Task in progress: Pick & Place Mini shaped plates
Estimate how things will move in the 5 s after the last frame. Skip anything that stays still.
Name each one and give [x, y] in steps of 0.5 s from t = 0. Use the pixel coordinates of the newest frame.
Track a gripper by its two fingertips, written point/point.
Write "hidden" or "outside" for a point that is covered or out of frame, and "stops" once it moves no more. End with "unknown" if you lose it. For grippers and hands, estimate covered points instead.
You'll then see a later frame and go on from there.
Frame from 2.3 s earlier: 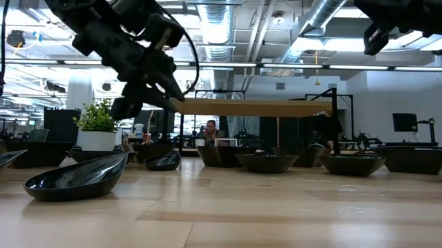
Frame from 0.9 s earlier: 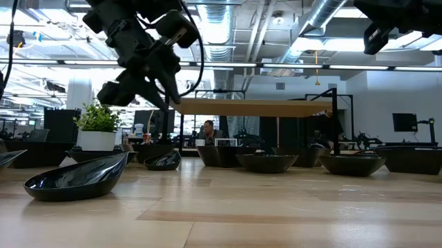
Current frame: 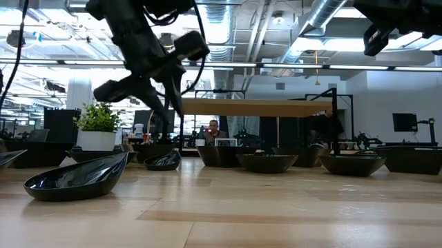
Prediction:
robot's left gripper: [169, 125]/[180, 119] [157, 128]/[168, 124] [153, 144]/[163, 140] [155, 146]/[165, 143] [160, 144]/[171, 141] [162, 144]/[172, 140] [164, 144]/[174, 140] [162, 149]/[173, 146] [164, 149]/[174, 146] [161, 157]/[171, 154] [161, 161]/[171, 158]

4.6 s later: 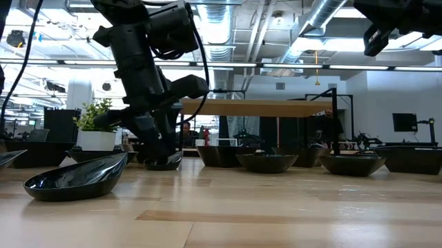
black teardrop mini plate: [164, 162] [167, 162] [172, 161] [177, 142] [196, 97] [227, 63] [235, 59] [244, 56] [250, 52] [252, 48] [254, 46]
robot's left gripper: [161, 158]/[171, 155] [161, 161]/[170, 158] [165, 160]/[166, 160] [169, 144]/[169, 144] [190, 95]/[190, 95] [224, 60]/[224, 60] [241, 61]/[241, 61] [239, 58]/[239, 58] [244, 50]/[244, 50] [245, 45]/[245, 45] [246, 44]/[246, 44]
robot's right gripper: [352, 5]/[352, 5] [352, 3]/[352, 3] [352, 3]/[352, 3] [352, 3]/[352, 3] [352, 2]/[352, 2] [347, 6]/[347, 6] [317, 11]/[317, 11] [280, 23]/[280, 25] [261, 30]/[263, 33] [259, 33]/[261, 36] [259, 36]/[262, 39]

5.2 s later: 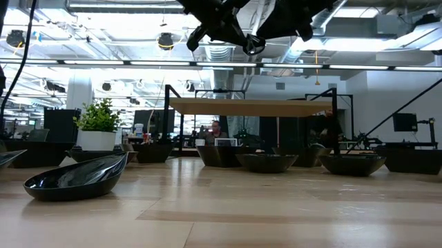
black teardrop mini plate: [254, 45] [255, 45] [257, 45] [260, 45] [264, 52] [279, 69] [294, 85] [295, 92] [295, 93] [296, 95] [297, 97]
robot's left gripper: [246, 43]/[246, 43] [247, 43]/[247, 43] [247, 41]/[247, 41] [246, 42]/[251, 38] [241, 39]/[247, 35] [231, 58]/[237, 54] [229, 63]/[235, 59] [208, 43]/[213, 38] [181, 35]/[184, 29] stops
robot's right gripper: [258, 33]/[260, 36] [257, 36]/[259, 38] [258, 37]/[258, 38] [259, 39]/[259, 39] [264, 47]/[264, 47] [290, 69]/[290, 69] [293, 87]/[293, 87] [295, 94]/[295, 94] stops

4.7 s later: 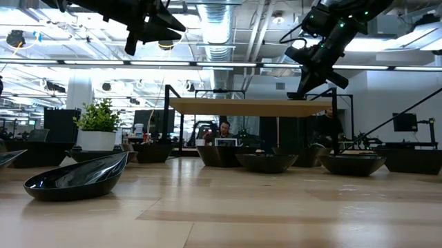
robot's left gripper: [182, 37]/[185, 30] [182, 36]/[185, 30] [182, 35]/[186, 28] [185, 32]/[188, 24] [180, 8]/outside outside outside outside [88, 5]/outside [16, 60]/[38, 46] outside
robot's right gripper: [296, 95]/[296, 95] [297, 95]/[297, 96] [295, 94]/[299, 96] [312, 78]/[316, 80] [324, 43]/[326, 46] [328, 39]/[328, 45] [352, 13]/[350, 19] [354, 9]/[352, 16] outside/[355, 7] stops

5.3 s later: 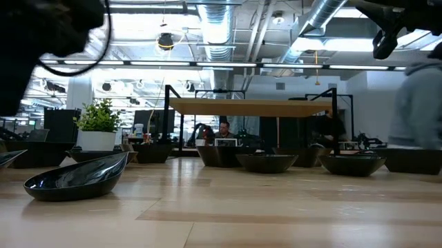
robot's left gripper: outside/[15, 115] [1, 136]/[11, 134] outside/[8, 140] outside/[5, 155] outside outside/[9, 155] outside/[4, 155] outside outside outside [8, 156]/[8, 156]

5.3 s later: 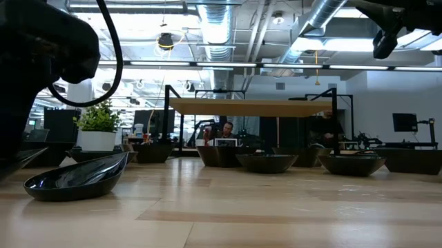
black teardrop mini plate: [8, 165] [11, 166] [15, 169] [13, 173] [17, 174] [27, 149] [160, 50] [233, 38] [237, 52] stops
robot's left gripper: [6, 153]/[6, 153] [19, 150]/[20, 150] [15, 154]/[22, 153] [0, 173]/[14, 172] [10, 172]/[17, 171] [27, 153]/[28, 153] [170, 53]/[171, 52] [236, 48]/[236, 48] [232, 56]/[232, 56] stops
robot's right gripper: outside/[356, 6] outside/[356, 5] outside/[356, 5] outside/[356, 5] outside/[356, 5] outside/[356, 5] outside outside/[344, 1] [284, 17]/[284, 23] [250, 39]/[252, 41] [246, 41]/[250, 46]

